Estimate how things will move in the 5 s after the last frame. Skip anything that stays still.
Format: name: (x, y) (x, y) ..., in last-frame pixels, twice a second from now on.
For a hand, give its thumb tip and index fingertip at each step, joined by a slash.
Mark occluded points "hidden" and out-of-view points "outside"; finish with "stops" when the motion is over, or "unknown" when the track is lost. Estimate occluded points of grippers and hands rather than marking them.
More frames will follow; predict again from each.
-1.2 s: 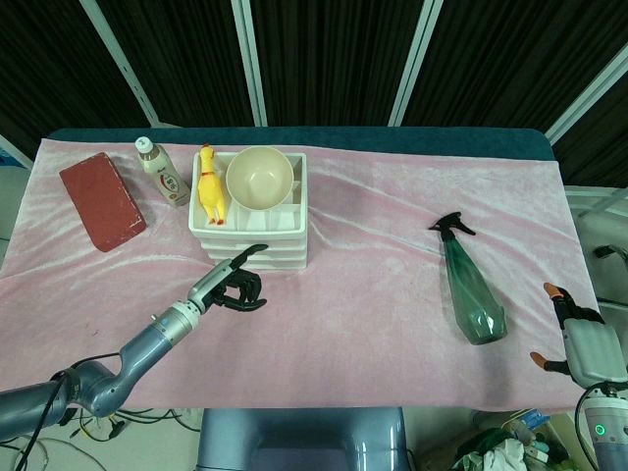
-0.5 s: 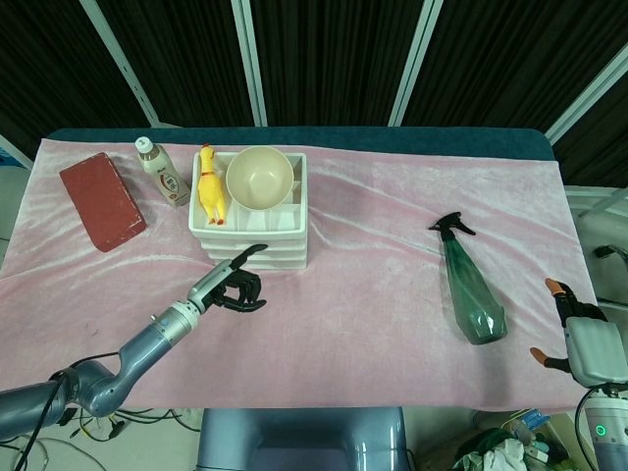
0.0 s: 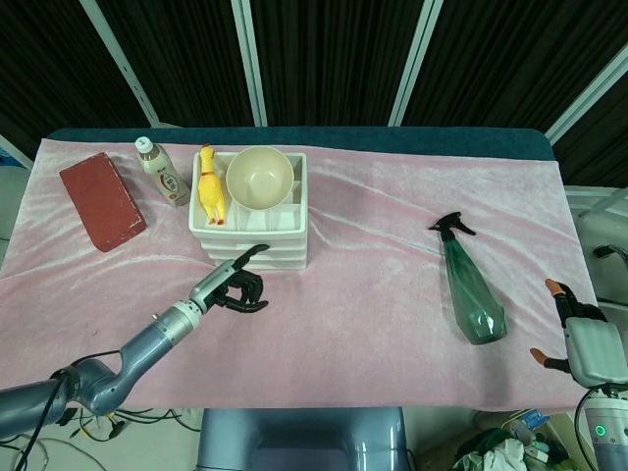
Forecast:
clear plastic drawer: (252, 218) (254, 219) (254, 225) (255, 232) (257, 242) (259, 253) (260, 262) (261, 269) (262, 276) stops
yellow rubber chicken: (210, 187) (213, 189) (213, 190) (214, 191) (213, 195) (212, 199) stops
left robot hand: (268, 302)/(270, 246) (270, 305)/(271, 247) (269, 313)/(272, 254) (268, 321)/(273, 261) (270, 332)/(278, 271) (270, 344)/(282, 282) (270, 355)/(285, 292) (271, 363)/(287, 298) (270, 370)/(287, 305) (267, 374)/(286, 310) (262, 383)/(282, 318)

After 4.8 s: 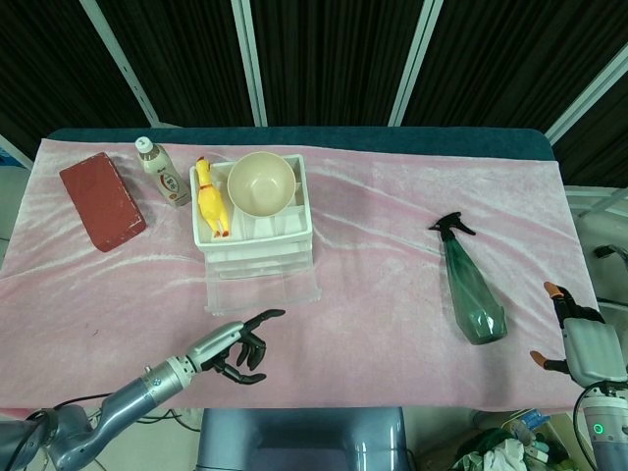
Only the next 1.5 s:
left robot hand: (266, 376)/(285, 312) (246, 394)/(270, 329) (189, 395)/(211, 332) (98, 365)/(87, 302)

